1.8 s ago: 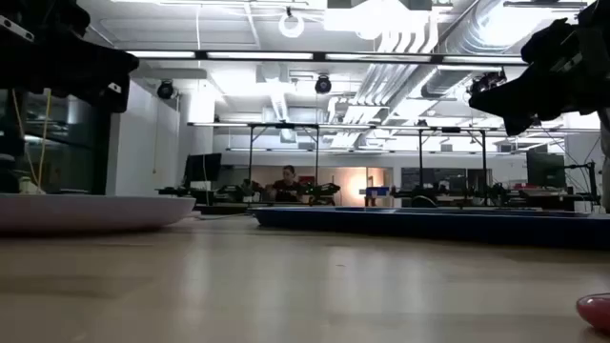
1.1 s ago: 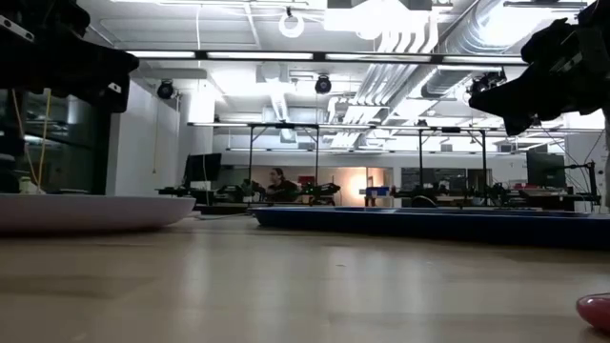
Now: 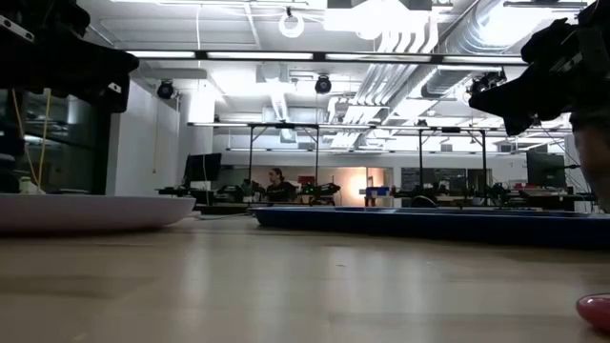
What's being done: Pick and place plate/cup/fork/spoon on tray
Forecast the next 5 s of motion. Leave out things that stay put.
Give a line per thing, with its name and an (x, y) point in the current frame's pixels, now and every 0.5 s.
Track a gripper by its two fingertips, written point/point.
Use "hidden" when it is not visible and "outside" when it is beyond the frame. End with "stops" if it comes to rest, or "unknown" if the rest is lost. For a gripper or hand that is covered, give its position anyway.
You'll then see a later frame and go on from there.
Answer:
robot's right gripper: (471, 104)/(470, 105) (471, 104)/(470, 105) (471, 104)/(470, 105) (471, 104)/(470, 105) (471, 103)/(470, 105) (471, 104)/(470, 105) (471, 104)/(470, 105) (471, 104)/(470, 105) (471, 104)/(470, 105) (471, 103)/(470, 105) outside

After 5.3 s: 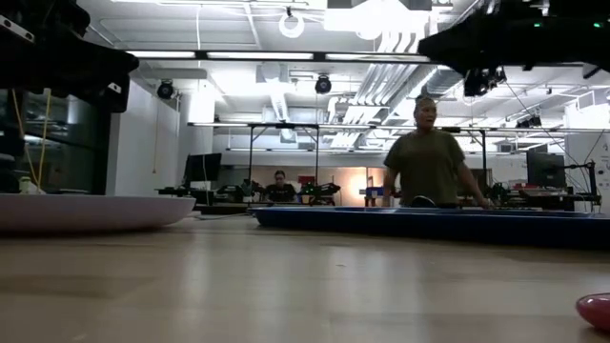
pale lavender plate: (71, 212) (71, 212) (71, 212) (71, 212) (71, 212) (81, 206) (130, 187) (256, 138) (382, 145) (419, 180) (416, 199)
robot's left gripper: (135, 61)/(135, 61) (137, 53)/(137, 53) (187, 103)/(186, 101) (191, 162)/(186, 163) (187, 193)/(176, 196) (176, 217)/(164, 221) (188, 178)/(188, 178) (261, 94)/(261, 94) (343, 129)/(343, 129) (354, 182)/(354, 182) (359, 176)/(362, 176)
robot's right gripper: (414, 47)/(414, 51) (405, 72)/(403, 85) (403, 76)/(403, 88) (404, 79)/(403, 90) (405, 83)/(404, 93) (405, 83)/(405, 94) (405, 83)/(405, 94) (411, 17)/(405, 32) outside/(418, 1) (416, 4)/(411, 19) (416, 8)/(410, 23)

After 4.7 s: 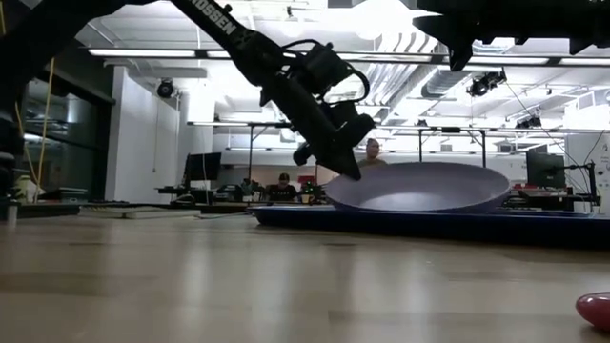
pale lavender plate: (417, 189) (416, 206) (416, 206) (417, 206) (422, 206) stops
red-handled fork: (599, 312) (599, 312) (599, 312) (599, 312) (599, 312) (599, 312) (599, 312) (599, 312) (599, 312) (599, 312) (496, 185)
robot's left gripper: (359, 178)/(359, 178) (359, 173)/(366, 172) (344, 54)/(350, 41) outside outside stops
robot's right gripper: (416, 7)/(411, 22) (414, 11)/(410, 26) (407, 76)/(406, 87) (437, 179)/(437, 179) (494, 204)/(494, 204) (500, 184)/(500, 184) outside (567, 48)/(544, 75) outside outside outside

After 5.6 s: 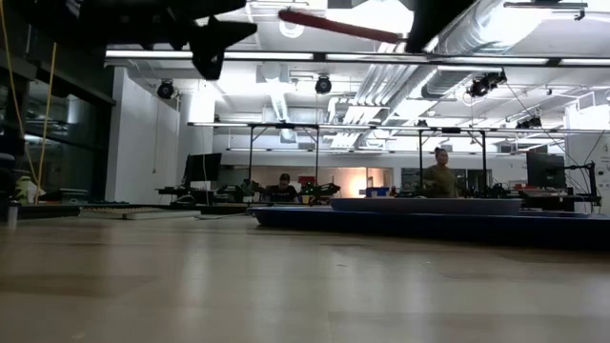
red-handled fork: (374, 33) (332, 62) (320, 68) (313, 76) (313, 83) (312, 86) (309, 87) (280, 41) (271, 9) (273, 1) (274, 2)
robot's left gripper: (257, 26)/(248, 5) (265, 68)/(262, 34) (273, 78)/(274, 39) (274, 82)/(278, 47) (274, 79)/(278, 55) (275, 74)/(276, 69) (275, 77)/(275, 77) (252, 34)/(252, 34) (248, 15)/(248, 15) (246, 2)/(246, 2) (246, 5)/(246, 5)
robot's right gripper: (412, 52)/(412, 52) (356, 72)/(356, 72) (344, 80)/(344, 80) (333, 84)/(333, 84) (330, 91)/(330, 91) (328, 90)/(328, 90) (348, 90)/(348, 85) (413, 71)/(420, 61) outside/(339, 12) outside outside

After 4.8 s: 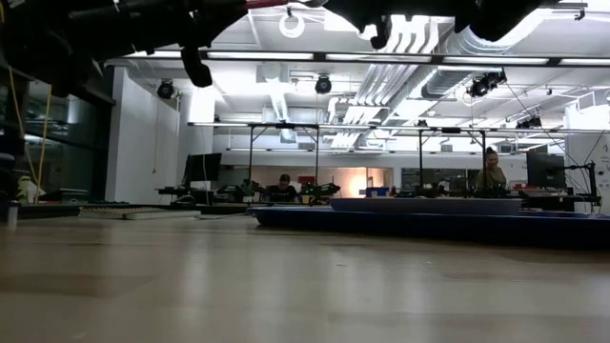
pale lavender plate: (425, 207) (425, 207) (425, 207) (425, 207) (425, 207) (425, 207) (425, 207) (425, 207) (430, 207) (457, 207) (467, 208)
red-handled fork: (274, 2) (274, 1) (390, 21) (359, 82) (327, 143) (314, 186) (324, 196) (328, 201) (333, 208) hidden hidden
robot's left gripper: (246, 4)/(246, 4) (251, 7)/(250, 1) (255, 12)/outside outside outside outside outside stops
robot's right gripper: outside/(321, 1) outside outside (378, 61)/(378, 61) (330, 131)/(330, 131) (323, 171)/(323, 171) (340, 185)/(341, 185) (347, 191)/(347, 191) (349, 211)/(351, 212) (343, 205)/(346, 206) (336, 187)/(339, 189)

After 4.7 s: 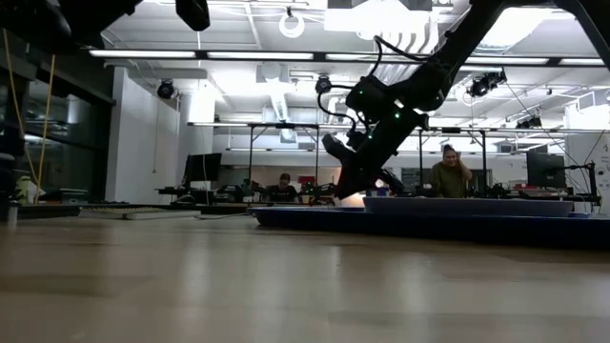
pale lavender plate: (467, 208) (467, 208) (467, 208) (467, 208) (467, 208) (480, 208) stops
robot's right gripper: (335, 198)/(338, 199) (348, 177)/(348, 177) (350, 183)/(350, 183) (356, 194)/(356, 194) (358, 208)/(358, 208) (355, 221)/(355, 221) (357, 218)/(357, 218) (350, 219)/(350, 219) (328, 221)/(328, 221) (299, 204)/(299, 204) (303, 208)/(303, 208)

